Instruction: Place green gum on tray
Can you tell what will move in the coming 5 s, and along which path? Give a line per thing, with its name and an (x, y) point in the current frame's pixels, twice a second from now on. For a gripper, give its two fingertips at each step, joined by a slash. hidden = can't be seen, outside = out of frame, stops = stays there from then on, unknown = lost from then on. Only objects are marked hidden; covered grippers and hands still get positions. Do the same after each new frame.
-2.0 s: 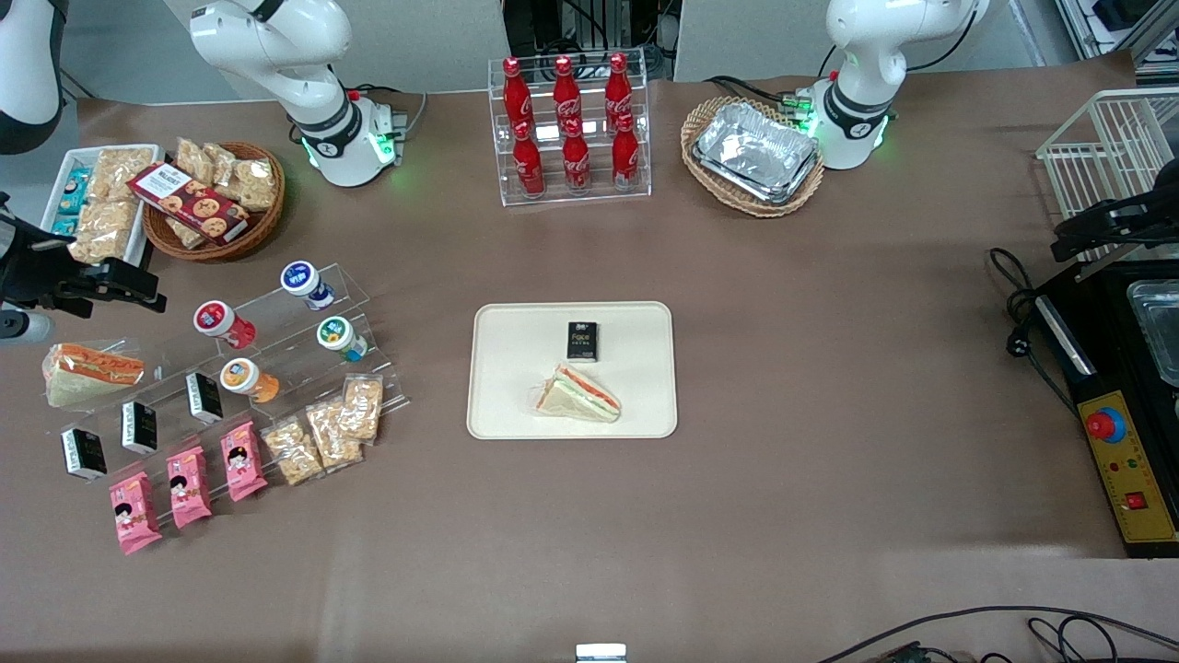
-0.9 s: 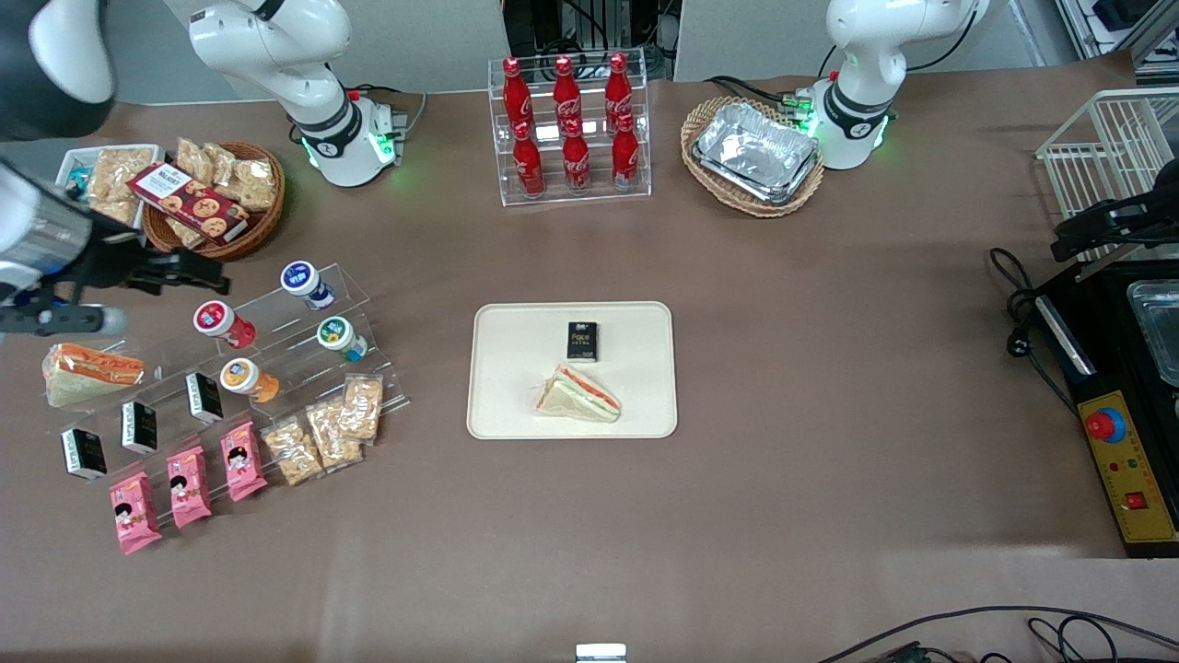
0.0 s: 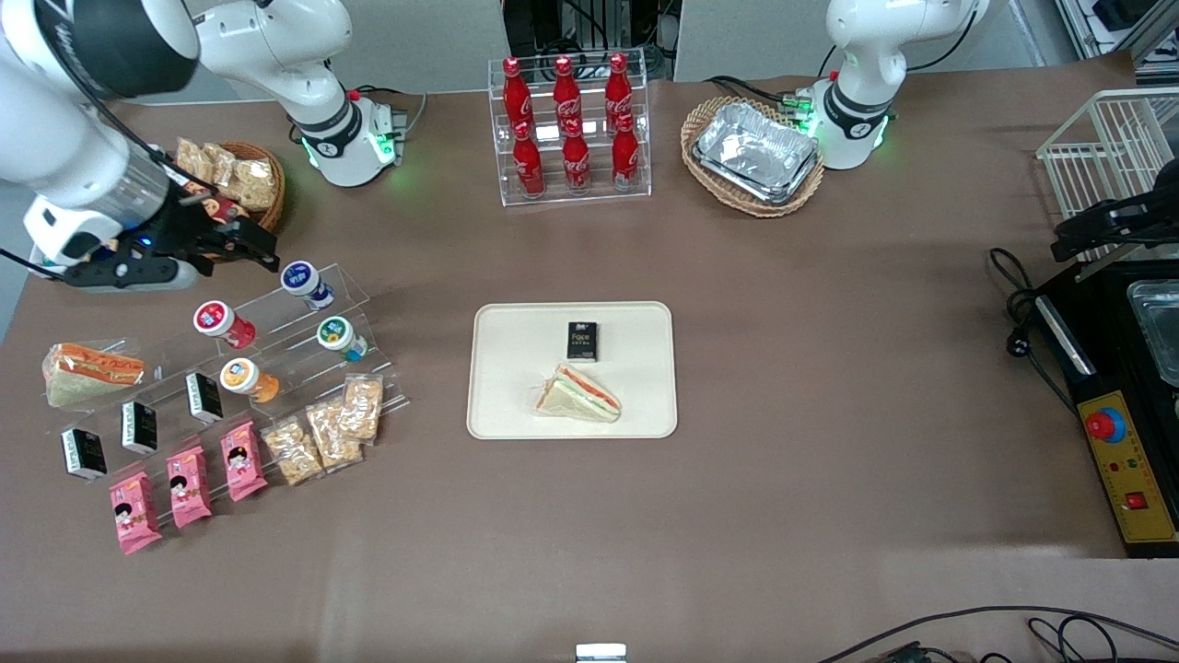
green gum bottle: (341, 337) (341, 337) (341, 337) (341, 337) (341, 337) (341, 337) (341, 337) (340, 338) (345, 338) (382, 320) (420, 303)
gripper: (216, 271)/(276, 267) (242, 301)/(300, 295) (266, 322)/(321, 317) (285, 334)/(338, 328) (307, 339)/(358, 332) (312, 338)/(362, 332) (318, 340)/(361, 334) (326, 341)/(357, 337) (313, 337)/(345, 331) (311, 296)/(347, 293) (387, 274)/(422, 275)

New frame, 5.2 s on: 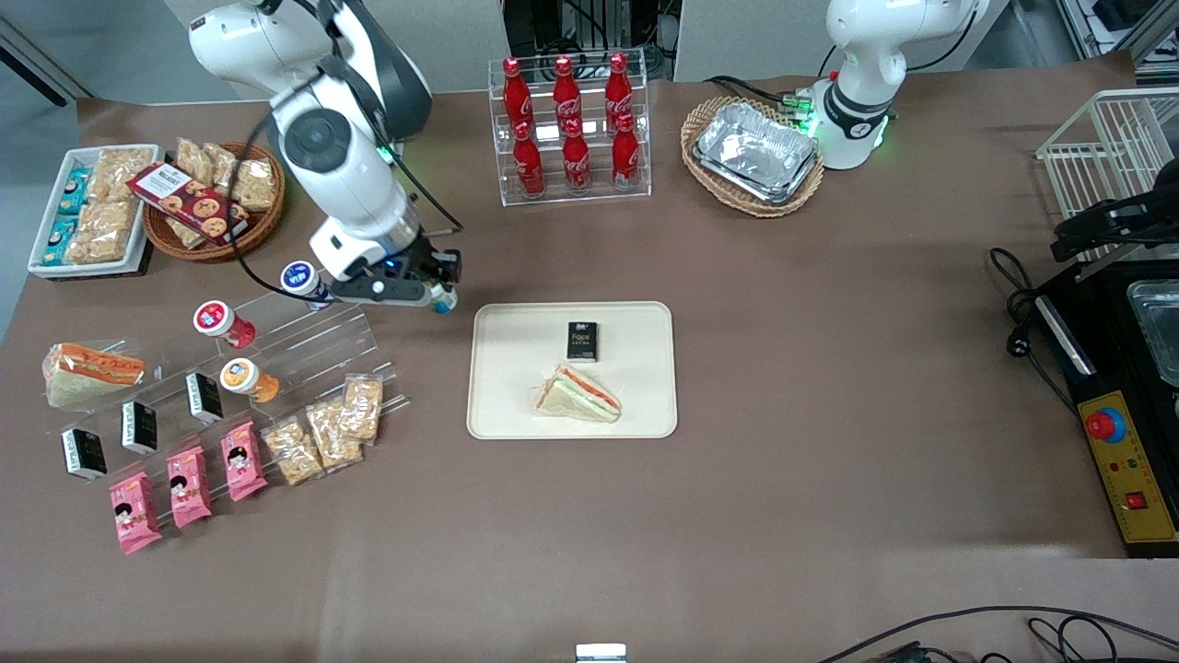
green gum bottle: (437, 295) (455, 306) (473, 317) (491, 328) stops
gripper: (416, 286)/(449, 287) (448, 303)/(479, 305) (463, 320)/(492, 323) (475, 322)/(504, 326) (482, 319)/(510, 325) (485, 321)/(512, 327) (487, 322)/(515, 328) (478, 324)/(522, 334) (428, 329)/(477, 346) (303, 318)/(359, 330) (130, 309)/(191, 310)

